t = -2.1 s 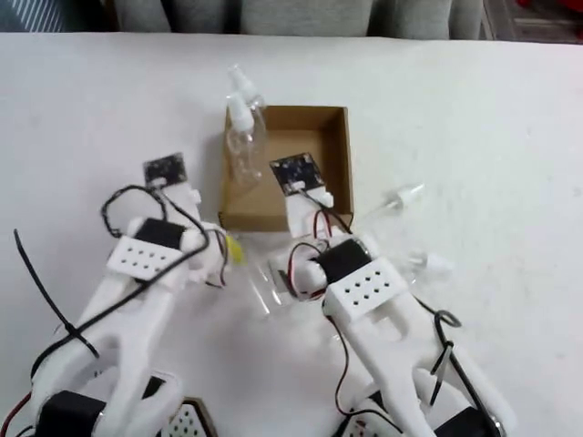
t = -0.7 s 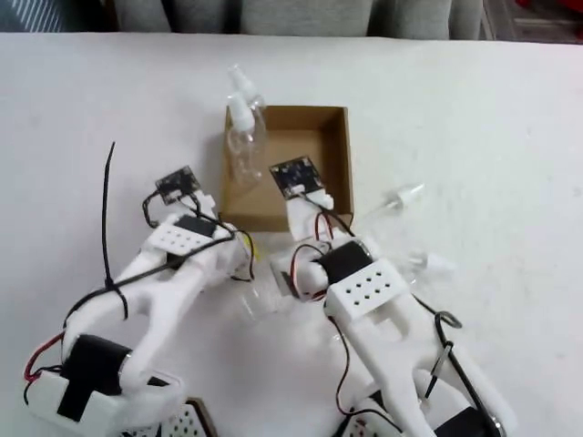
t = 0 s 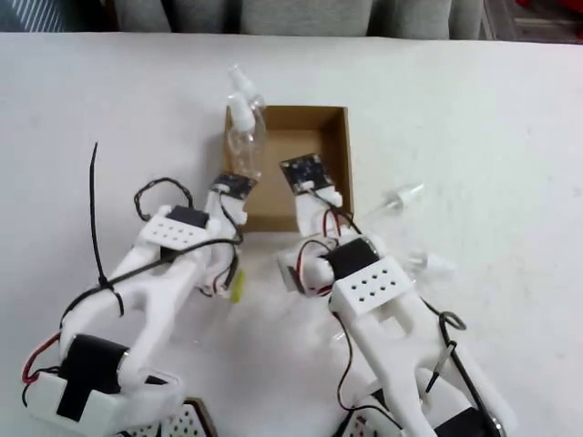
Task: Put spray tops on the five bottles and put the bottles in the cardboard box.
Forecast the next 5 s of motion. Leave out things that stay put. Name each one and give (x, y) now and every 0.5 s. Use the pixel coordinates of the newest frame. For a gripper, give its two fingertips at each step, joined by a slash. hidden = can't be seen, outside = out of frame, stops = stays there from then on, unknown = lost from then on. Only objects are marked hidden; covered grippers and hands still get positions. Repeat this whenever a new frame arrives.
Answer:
clear plastic bottle: (207, 301) (205, 300) (212, 300) (209, 298) (208, 298) (198, 291) (209, 290) (209, 291) (208, 293) (207, 299) (205, 304)
left gripper: (200, 290)/(235, 302) (197, 286)/(251, 294) (195, 280)/(252, 290) (194, 275)/(238, 283) (194, 274)/(235, 281) (185, 267)/(230, 272) (186, 267)/(243, 271) (185, 270)/(236, 275) (185, 274)/(232, 279) (185, 281)/(234, 283) (186, 287)/(236, 288)

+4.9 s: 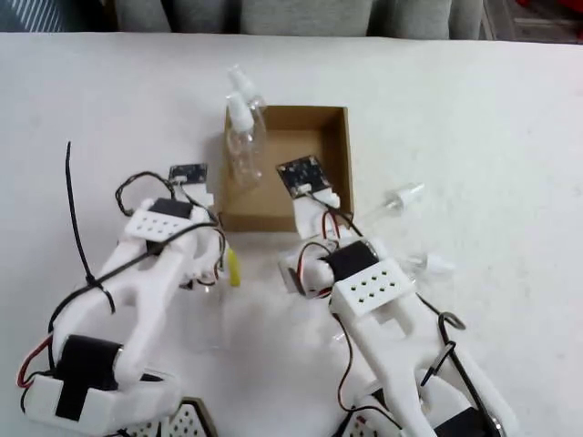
clear plastic bottle: (206, 303) (204, 306) (204, 306) (202, 307) (202, 307) (202, 310) (200, 306) (198, 294) (195, 284) (191, 280) (191, 280)
left gripper: (186, 286)/(236, 287) (185, 290)/(235, 292) (186, 288)/(235, 290) (187, 288)/(230, 293) (187, 289)/(245, 294) (185, 293)/(238, 302) (185, 283)/(229, 290) (183, 270)/(226, 275) (180, 264)/(220, 268) stops
right gripper: (315, 280)/(324, 276) (315, 280)/(324, 276) (315, 280)/(324, 276) (315, 280)/(324, 276) (315, 280)/(324, 276) (315, 280)/(324, 276) (324, 276)/(333, 273) (366, 266)/(376, 264) (412, 261)/(428, 255) (423, 268)/(443, 252) (431, 274)/(447, 255)

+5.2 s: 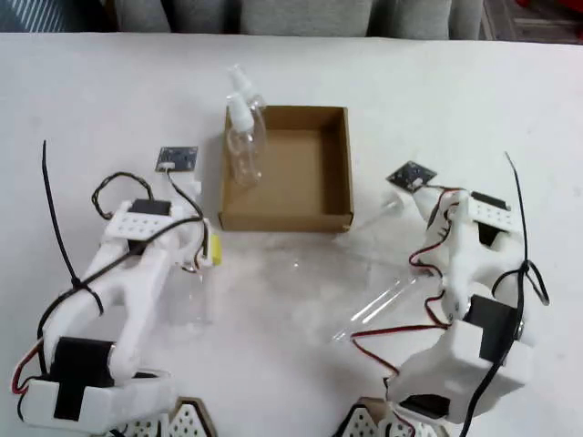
white spray top with tube: hidden hidden (550, 272) (554, 283) (558, 293) (559, 295) (549, 297) (572, 281) (575, 276) (572, 268) (567, 266)
right gripper: (435, 276)/(448, 257) (505, 283)/(521, 269) (548, 292)/(567, 281) (553, 303)/(571, 292) (558, 314)/(576, 303) (559, 316)/(578, 305) (550, 318)/(568, 305) (574, 300)/(581, 283) (574, 293)/(581, 275) (572, 285)/(581, 268) (567, 285)/(581, 268)

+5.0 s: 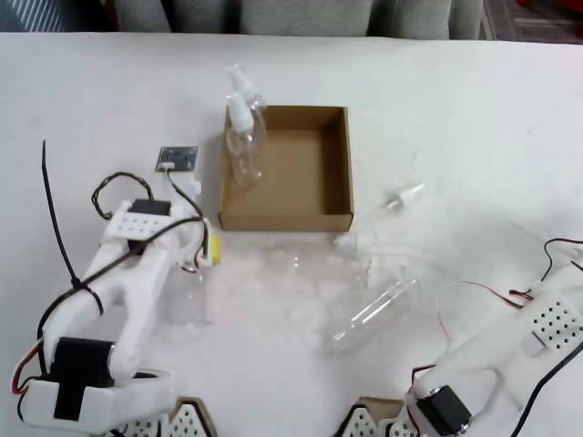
clear plastic bottle: (191, 280) (191, 280) (191, 280) (191, 280) (191, 280) (191, 280) (191, 280) (191, 280) (190, 279) (187, 274) (183, 268)
left gripper: (178, 260)/(217, 265) (178, 260)/(217, 265) (178, 260)/(217, 265) (178, 260)/(217, 265) (178, 260)/(217, 265) (178, 260)/(217, 265) (178, 260)/(217, 265) (178, 260)/(217, 265) (177, 259)/(216, 264) (173, 253)/(212, 257) (168, 246)/(208, 250)
right gripper: (567, 285)/(581, 268) (562, 282)/(578, 266) (547, 275)/(563, 261) (532, 268)/(549, 256) (511, 254)/(531, 249) (496, 260)/(516, 259) (497, 271)/(517, 271) (498, 281)/(518, 282) (499, 290)/(519, 292) (499, 291)/(519, 294) (499, 292)/(519, 297)

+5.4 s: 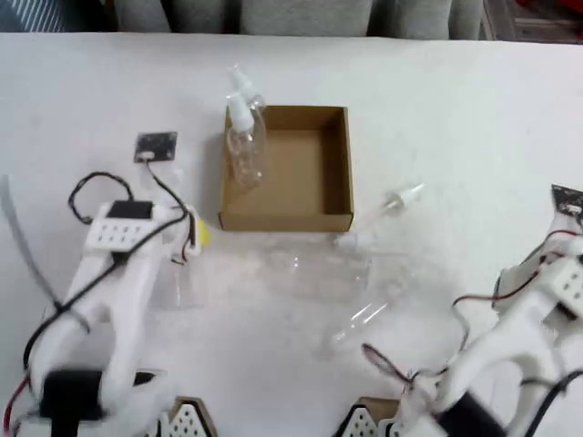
clear plastic bottle: (179, 264) (226, 259) (272, 255) (289, 257) (289, 261) (290, 263) (291, 265) stops
white spray top with tube: hidden hidden (516, 180) (506, 153) (440, 152) (394, 163) (386, 162) (379, 162) (368, 172) (341, 195) (324, 218)
left gripper: (165, 241)/(205, 244) (215, 237)/(254, 253) (266, 233)/(304, 262) (283, 235)/(320, 270) (281, 238)/(318, 272) (283, 240)/(318, 274) stops
right gripper: (498, 293)/(518, 299) (496, 240)/(529, 251) (495, 188)/(540, 203) (486, 140)/(530, 157) (426, 137)/(464, 148) (381, 148)/(418, 154) (373, 146)/(408, 152) (367, 145)/(402, 152) (360, 157)/(392, 162) (333, 184)/(364, 185) (312, 214)/(342, 216)

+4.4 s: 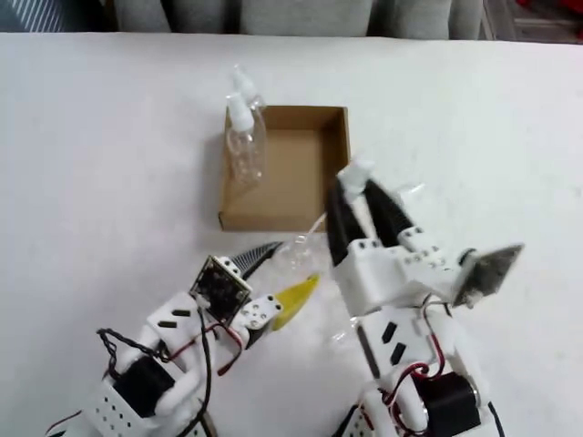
clear plastic bottle: (291, 265) (291, 268) (291, 269) (291, 269) (291, 269) (291, 269) (291, 268) (276, 251) (246, 213) (240, 196) (236, 178)
white spray top with tube: (344, 190) (328, 214) (314, 229) (313, 232) (315, 233) (314, 232) (311, 232) (288, 212) (243, 168) (235, 149) (224, 130)
left gripper: (283, 242)/(320, 276) (285, 244)/(319, 278) (285, 244)/(319, 279) (285, 244)/(319, 279) (284, 244)/(320, 279) (284, 244)/(320, 279) (284, 244)/(320, 278) (266, 222)/(305, 253) (227, 177)/(276, 199) (221, 158)/(271, 179) (214, 149)/(262, 160)
right gripper: (337, 178)/(368, 179) (316, 208)/(346, 210) (298, 228)/(331, 224) (334, 219)/(358, 216) (384, 204)/(394, 205) (367, 196)/(375, 197) (339, 208)/(349, 204) (347, 208)/(357, 204) (358, 202)/(367, 202) stops

